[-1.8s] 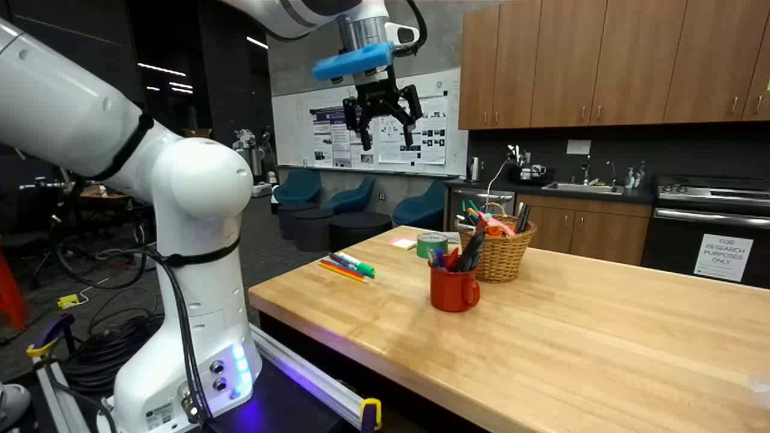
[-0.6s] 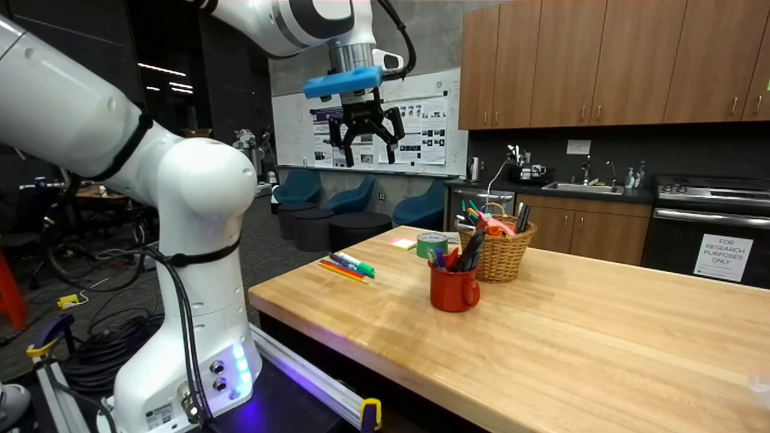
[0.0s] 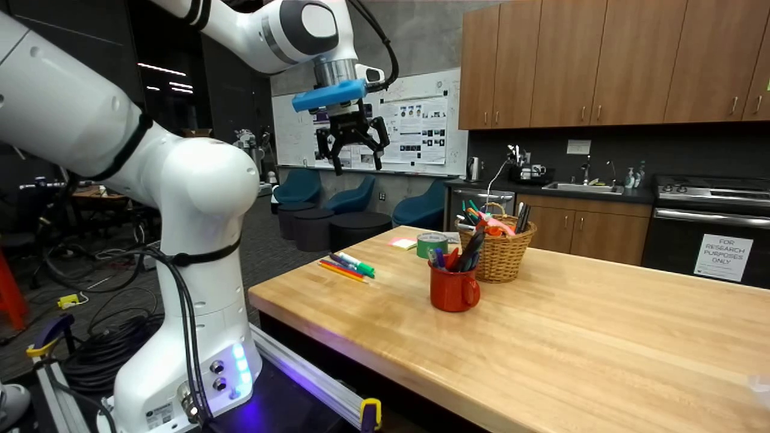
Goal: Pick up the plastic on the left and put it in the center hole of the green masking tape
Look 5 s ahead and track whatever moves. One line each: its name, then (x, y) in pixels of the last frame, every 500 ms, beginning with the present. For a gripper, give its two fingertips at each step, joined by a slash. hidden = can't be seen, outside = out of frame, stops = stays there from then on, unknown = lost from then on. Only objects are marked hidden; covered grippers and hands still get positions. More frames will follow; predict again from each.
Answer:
gripper: (379, 172)/(343, 177) (371, 176)/(337, 183) (370, 190)/(338, 197) (378, 192)/(348, 199) (393, 188)/(364, 194) (394, 189)/(366, 195) (405, 188)/(377, 194) (423, 193)/(395, 198) (432, 206)/(405, 210) (439, 217)/(411, 221) (444, 228)/(415, 230)

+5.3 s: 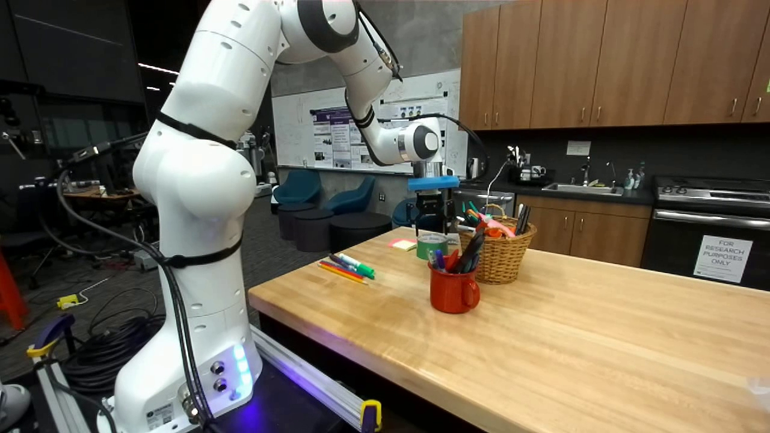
gripper: (445, 234)/(418, 235) (439, 239)/(428, 240) (429, 239)/(428, 239) (426, 234)/(422, 234) (440, 232)/(421, 233) (449, 225)/(421, 229) (452, 228)/(424, 233) (455, 232)/(427, 238) (458, 233)/(430, 239) (461, 234)/(434, 240) (453, 238)/(438, 240)

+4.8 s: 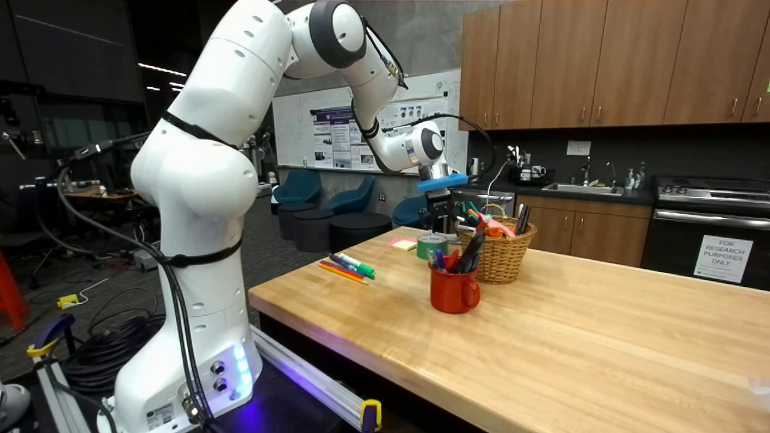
clear plastic bag: (452, 238) (452, 237) (449, 235) (446, 234) (443, 232) (427, 221) (418, 207) (419, 205) (423, 204) (429, 206) (433, 211)
gripper: (458, 236)/(436, 240) (447, 240)/(442, 240) (444, 240)/(444, 240) (434, 234)/(434, 234) (428, 224)/(427, 224) (421, 209)/(420, 209) (418, 193)/(418, 193) (421, 189)/(420, 189) (426, 192)/(425, 192) (430, 193)/(430, 193) (432, 197)/(432, 197)

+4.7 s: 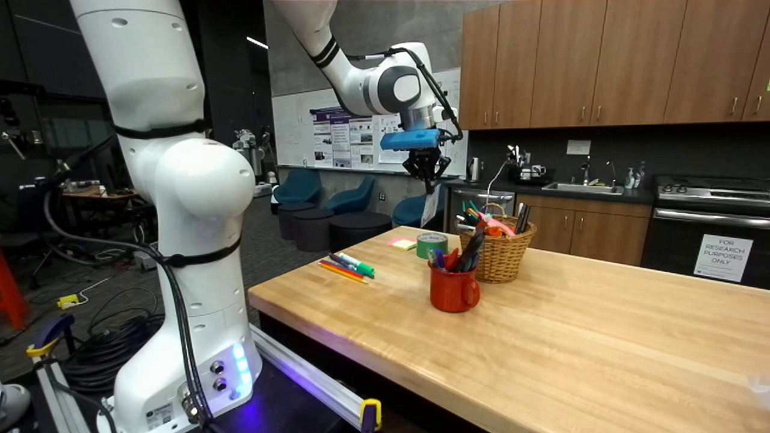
clear plastic bag: (431, 207) (435, 214) (438, 220) (436, 223) (434, 226) stops
gripper: (431, 194)/(431, 194) (433, 200)/(432, 200) (431, 207)/(430, 207) (428, 213)/(428, 213) (423, 223)/(423, 223) (420, 231)/(420, 231) (420, 234)/(419, 234) (423, 236)/(414, 235) (431, 223)/(408, 221) (423, 210)/(394, 208) unknown

